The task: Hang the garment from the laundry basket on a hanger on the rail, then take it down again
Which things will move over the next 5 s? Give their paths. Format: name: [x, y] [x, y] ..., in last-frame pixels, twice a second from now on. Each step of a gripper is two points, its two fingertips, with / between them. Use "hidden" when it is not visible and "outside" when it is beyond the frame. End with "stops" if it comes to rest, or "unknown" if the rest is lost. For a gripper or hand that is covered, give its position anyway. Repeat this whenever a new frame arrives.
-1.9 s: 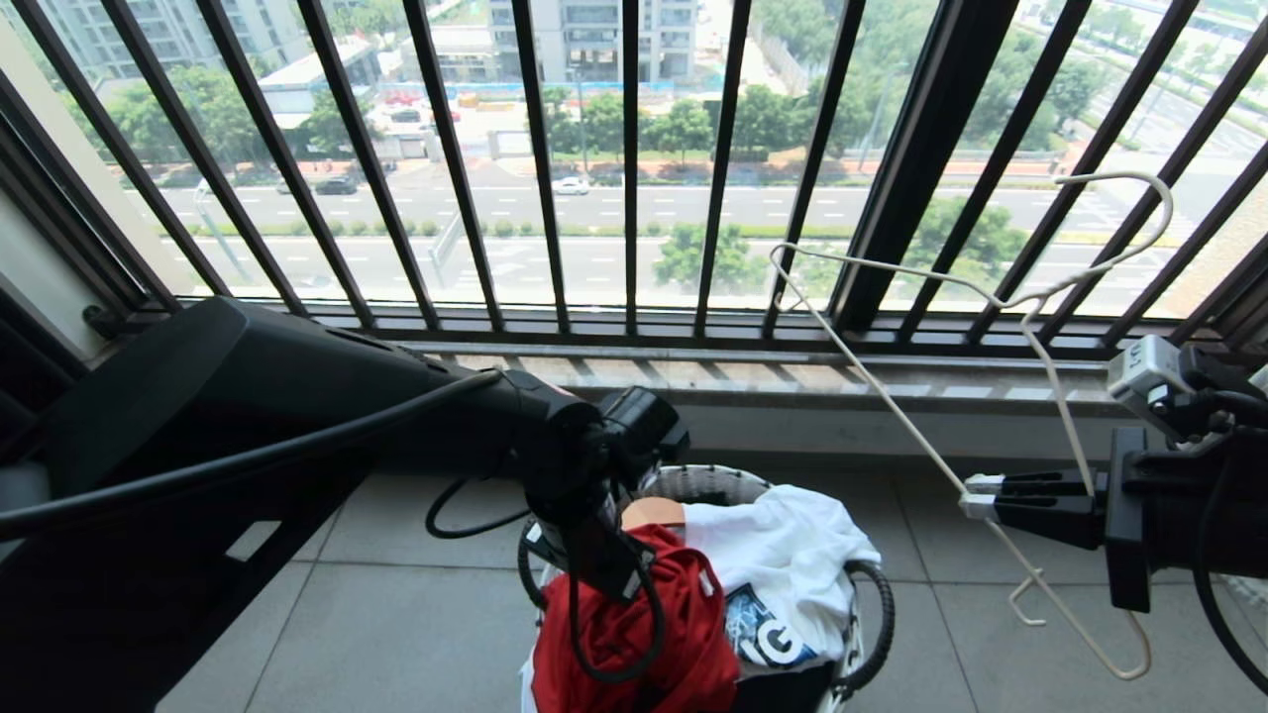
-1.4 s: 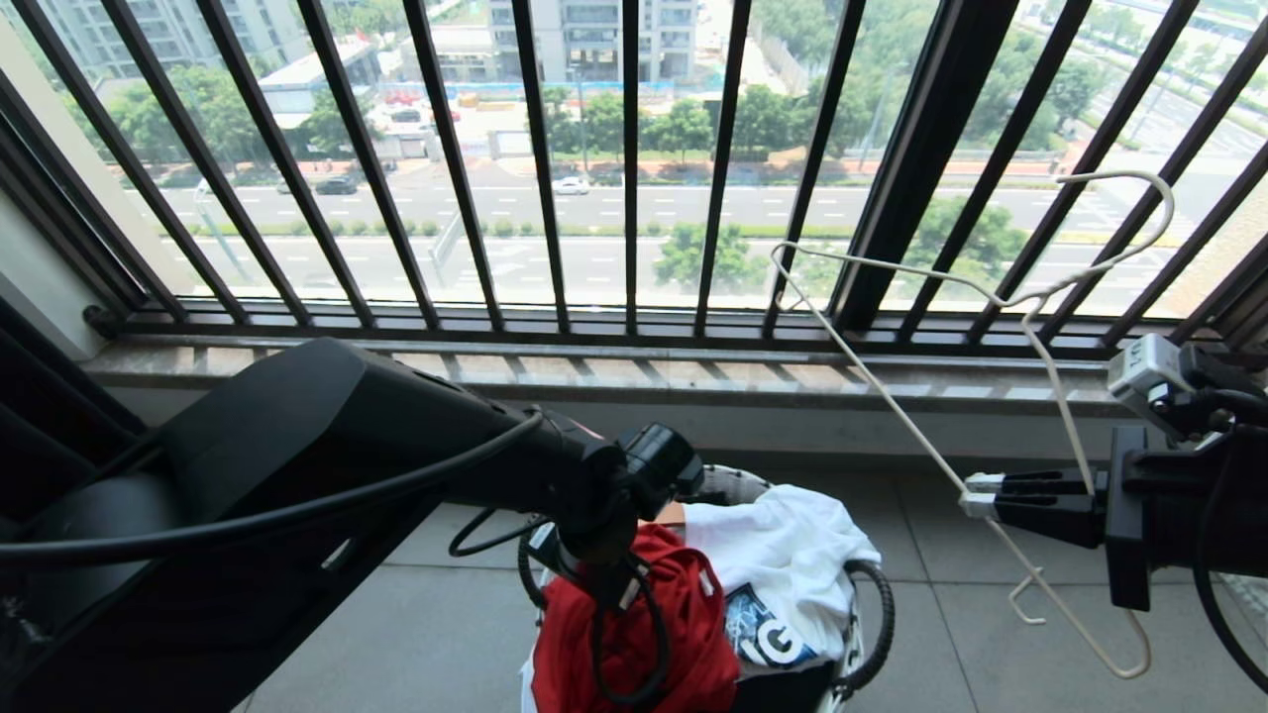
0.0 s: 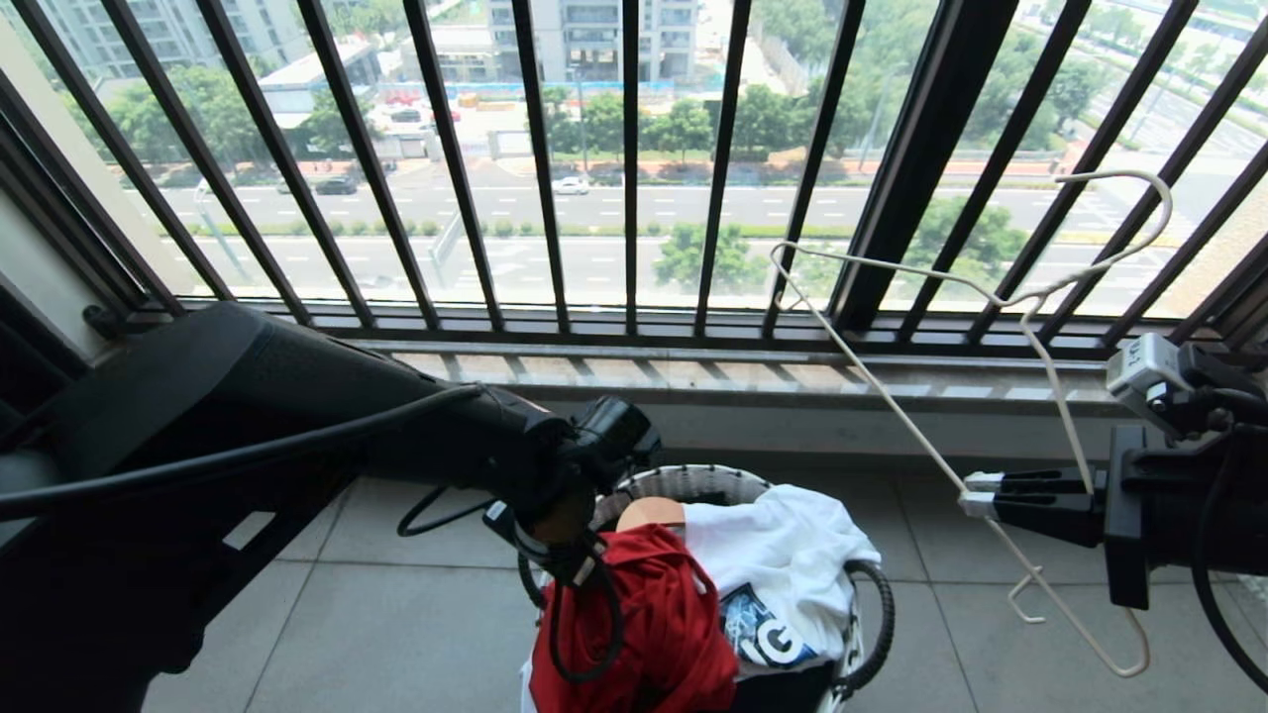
robot's left gripper: [516, 518]/[590, 574] [529, 487]/[607, 531] [530, 487]/[607, 529] [538, 501]/[615, 545] [547, 511]/[623, 557] [565, 503]/[639, 542] [575, 513]/[650, 553] [579, 512]/[652, 554] [583, 509]/[655, 549] [598, 518]/[636, 539] [607, 502]/[609, 504]

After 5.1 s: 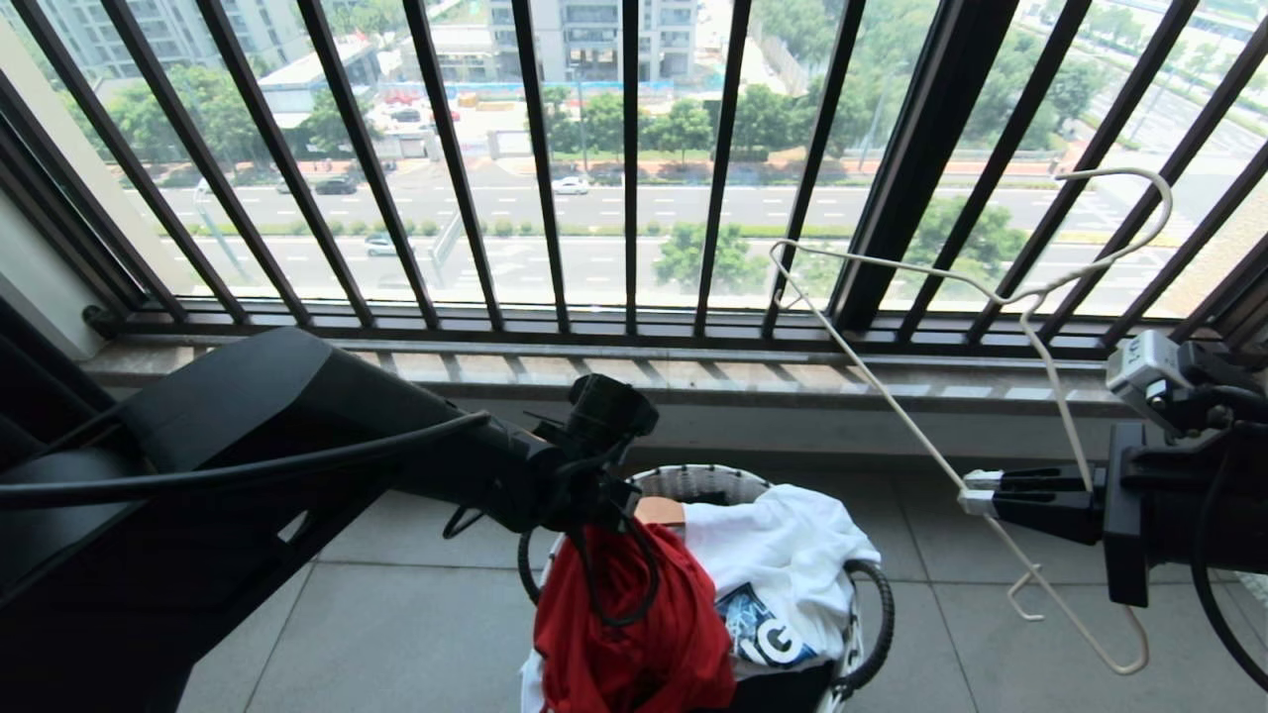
robot's left gripper: [604, 490]/[607, 491] [604, 451]/[607, 452] [597, 433]/[600, 434] stops

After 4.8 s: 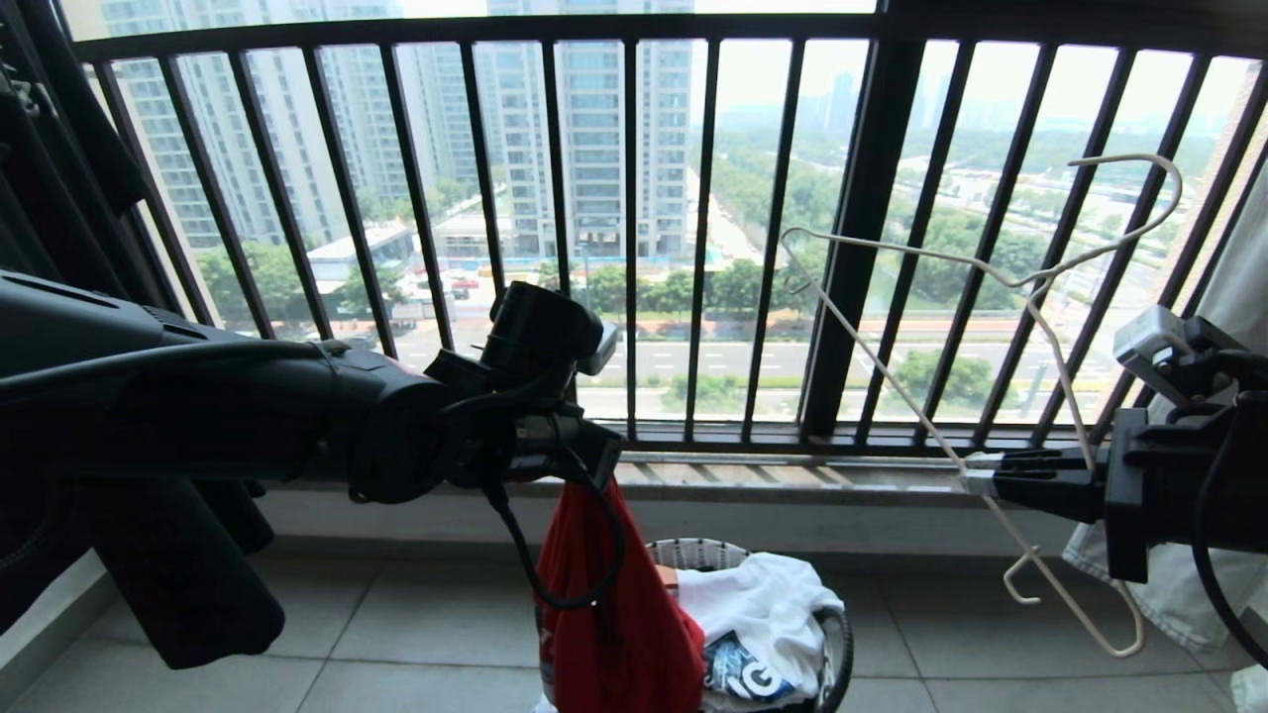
red T-shirt: [616, 614] [616, 614] [614, 616] [614, 616] [614, 612] [614, 597] [603, 574] stops
white wire hanger: [989, 392] [989, 392] [986, 394] [985, 396] [982, 400] [959, 433] [901, 510] [841, 574] [802, 602] [782, 610] [770, 608]
robot's left gripper: [592, 436]/[595, 438] [592, 437]/[595, 438] [590, 440]/[593, 441] [590, 438]/[593, 439] [592, 433]/[595, 435] [597, 395]/[600, 396] [557, 353]/[561, 354] [548, 347]/[551, 348] [549, 349]/[552, 350] [555, 350]/[558, 350] [578, 354]/[581, 354]
robot's right gripper: [965, 475]/[969, 465] [965, 475]/[969, 465] [963, 476]/[967, 467] [963, 476]/[967, 467] [964, 477]/[968, 468] [949, 521]/[952, 510] [917, 601]/[918, 586] [889, 685]/[889, 666] outside/[853, 701] outside/[831, 711] outside/[819, 704]

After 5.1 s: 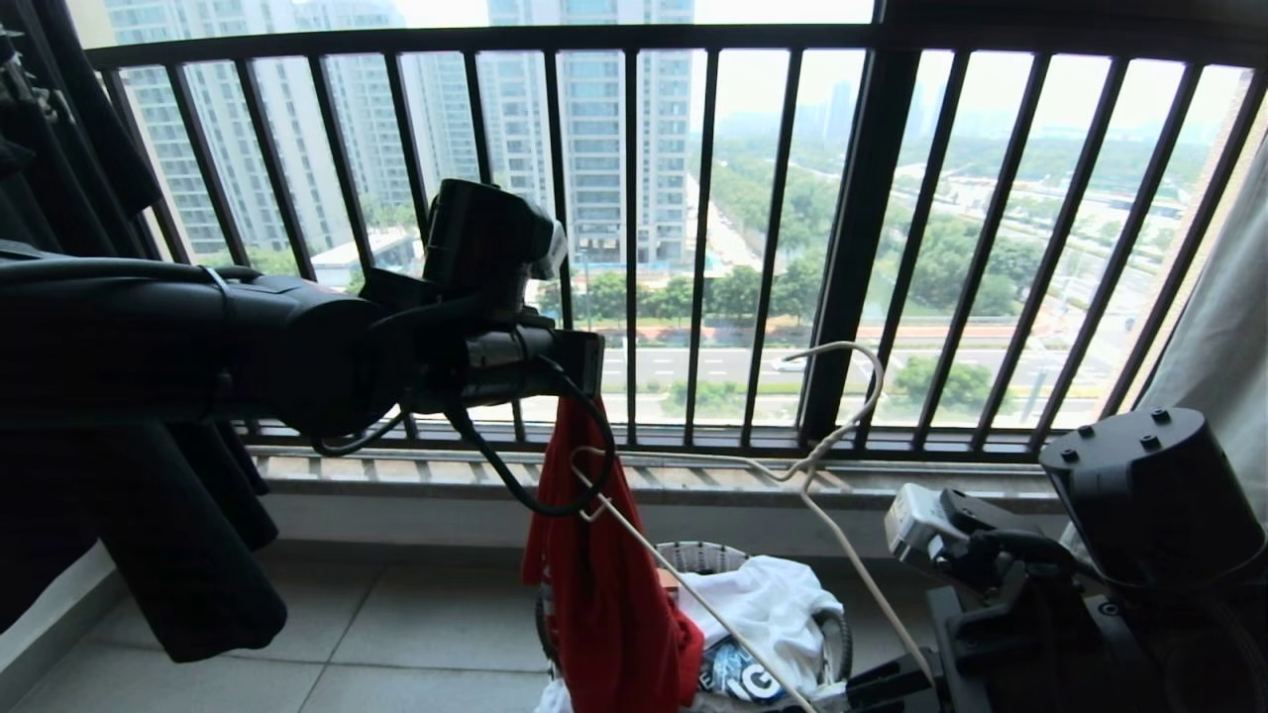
red T-shirt: [608, 574] [617, 564] [619, 563] [624, 554] [641, 551] [675, 554] [697, 570] [706, 570] [707, 563] [690, 539] [666, 512]
white wire hanger: [769, 608] [777, 563] [782, 562] [793, 562] [813, 548] [813, 548] [812, 555] [804, 545] [789, 532] [765, 502] [738, 486]
robot's left gripper: [580, 355]/[584, 355] [602, 365]/[605, 366] [624, 369]/[628, 370] [656, 360]/[660, 361] [721, 347]/[725, 348] [769, 353]/[775, 354] [816, 381]/[822, 382] [842, 394]/[848, 396] [838, 381]/[843, 383] [786, 344]/[791, 346] [771, 295]/[776, 297]
robot's right gripper: outside/[818, 702] [819, 660]/[822, 645] [825, 671]/[827, 655] [833, 682]/[835, 665] [856, 664]/[858, 645] [860, 660]/[862, 642] [859, 665]/[861, 647] [849, 654]/[852, 636] [829, 644]/[832, 627] [792, 591]/[796, 575] [760, 572]/[763, 556]

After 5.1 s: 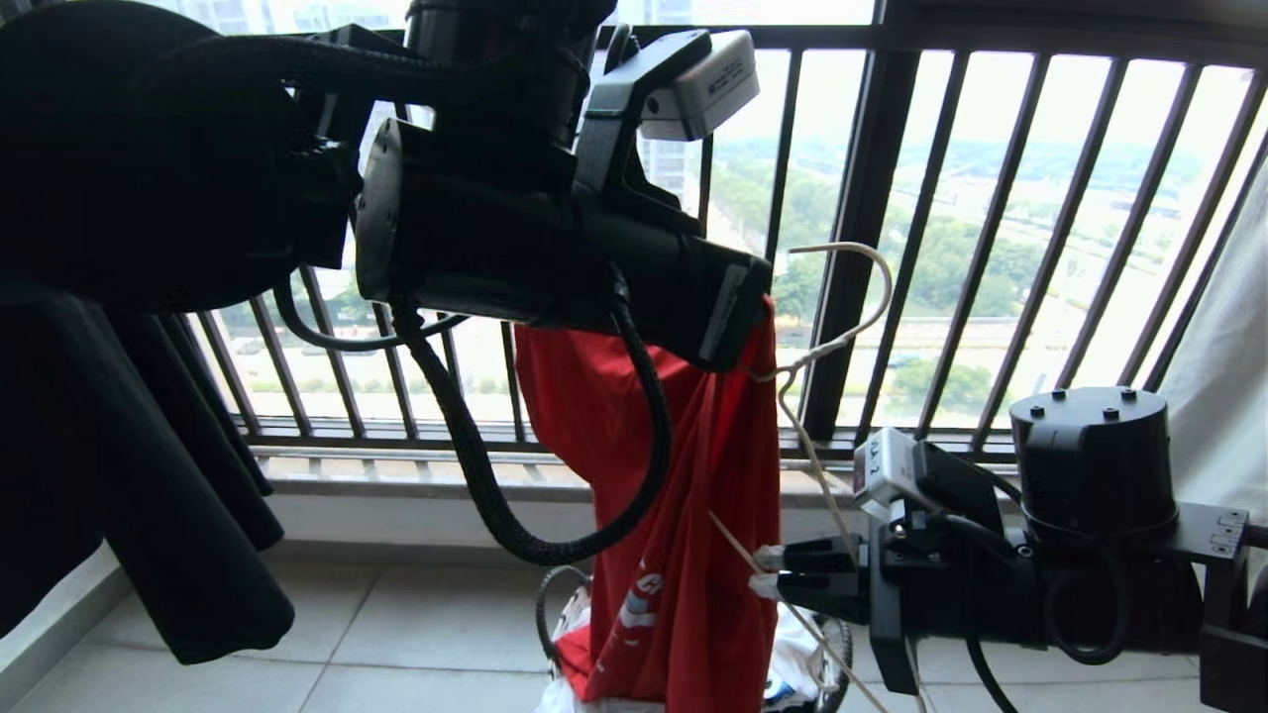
red T-shirt: [660, 505] [667, 509] [682, 504] [685, 501] [687, 503] [689, 503] [685, 498] [668, 505] [637, 543] [584, 590] [553, 602]
white wire hanger: [731, 481] [744, 474] [761, 460] [764, 456] [765, 454] [769, 448] [766, 450] [750, 460] [721, 499] [668, 558] [637, 570]
robot's left gripper: [767, 303]/[771, 305] [787, 325]/[791, 327] [815, 330]/[820, 333] [826, 327]/[831, 329] [796, 317]/[861, 341] [747, 325]/[861, 373] [656, 286]/[688, 297] [553, 321]/[556, 323] [532, 358]/[534, 362] [471, 416]/[471, 420] [456, 446]/[457, 456]
robot's right gripper: [758, 576]/[761, 560] [769, 575]/[771, 558] [781, 559]/[784, 542] [783, 556]/[786, 540] [784, 553]/[786, 537] [789, 540]/[792, 525] [788, 542]/[791, 526] [782, 568]/[785, 551] [785, 591]/[783, 571] [784, 676]/[780, 650] [758, 673]/[752, 646]

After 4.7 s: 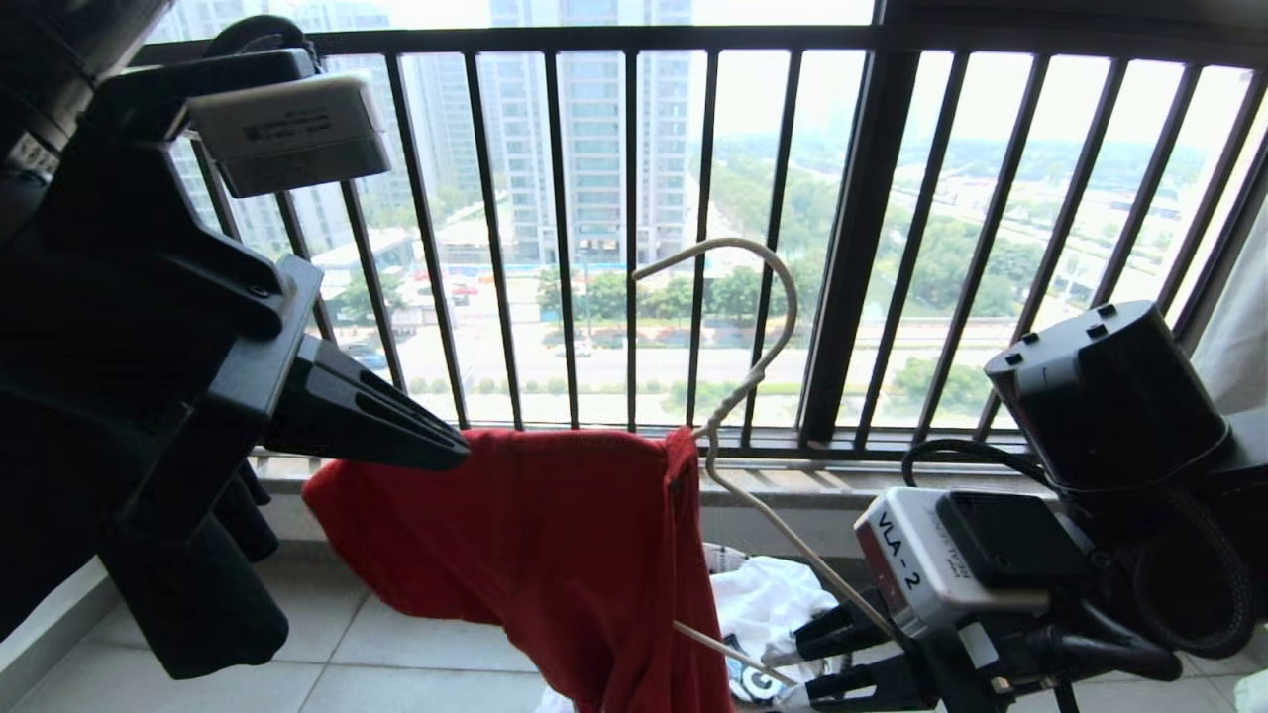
red T-shirt: [559, 604] [549, 600] [553, 603] [546, 582] [552, 574] [549, 574] [543, 576] [523, 579] [511, 575] [500, 571] [486, 560]
white wire hanger: [642, 578] [634, 565] [646, 575] [650, 551] [659, 536] [652, 533] [645, 532] [622, 527] [610, 506] [599, 486] [581, 459]
robot's left gripper: [464, 441]/[465, 446] [456, 432]/[458, 476] [509, 382]/[520, 474] [554, 397]/[574, 490] [590, 395]/[622, 480] [596, 403]/[631, 488] [603, 427]/[616, 458] [606, 436]/[610, 447] [605, 436]/[608, 444] [600, 436]/[604, 442] [597, 406]/[601, 411]
robot's right gripper: [774, 685]/[768, 658] [756, 663]/[750, 637] [774, 684]/[767, 656] [767, 663]/[761, 636] [774, 646]/[769, 619] [774, 632]/[768, 605] [775, 629]/[770, 602] [775, 626]/[770, 600] [788, 672]/[765, 549] [828, 641]/[807, 481] [928, 522]/[932, 404]

